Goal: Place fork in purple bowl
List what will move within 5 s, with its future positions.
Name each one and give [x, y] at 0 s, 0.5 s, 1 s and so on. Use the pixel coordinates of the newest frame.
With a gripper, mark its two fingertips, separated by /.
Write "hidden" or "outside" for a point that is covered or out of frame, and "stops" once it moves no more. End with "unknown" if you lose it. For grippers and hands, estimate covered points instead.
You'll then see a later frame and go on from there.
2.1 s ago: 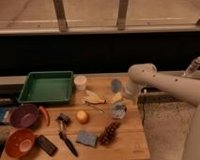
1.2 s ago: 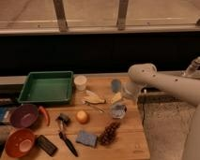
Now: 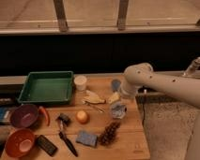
robot's right gripper: [110, 104]/[129, 101] [104, 99]/[121, 93] [102, 99]/[118, 92] [95, 103]/[111, 95] [92, 105]/[107, 97] [91, 106]/[106, 98] [90, 109]/[105, 101] [91, 111]/[106, 103] [87, 112]/[101, 103] [85, 113]/[99, 103] [85, 115]/[99, 105]

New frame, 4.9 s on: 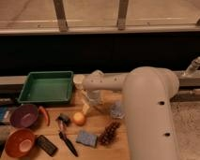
metal fork: [93, 106] [93, 106] [92, 108] [91, 107] [96, 104] [100, 101] [102, 96] [99, 89] [90, 84] [79, 82] [78, 82]
yellow banana: [91, 96] [92, 96] [92, 96] [92, 96] [94, 94] [97, 93] stops
robot's right gripper: [85, 115]/[99, 105] [89, 114]/[96, 109] [92, 111]/[93, 110] [92, 111]/[93, 110] [96, 108]/[97, 107] [98, 105]/[99, 104] [101, 101]/[102, 101] [100, 95]/[101, 94] [90, 89]/[91, 88] [79, 87]/[80, 86] [80, 87]/[81, 86]

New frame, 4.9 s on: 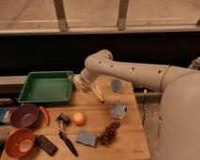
metal fork: [78, 82] [74, 83] [59, 89] [46, 96] [38, 103] [34, 109] [33, 112] [31, 113] [31, 114] stops
robot's right gripper: [80, 87]/[80, 86] [76, 88]/[77, 87] [64, 93]/[65, 92] [53, 100]/[53, 99] [44, 105]/[45, 104] [41, 112]/[41, 111] [39, 120]/[41, 108] [37, 124]/[40, 105] stops

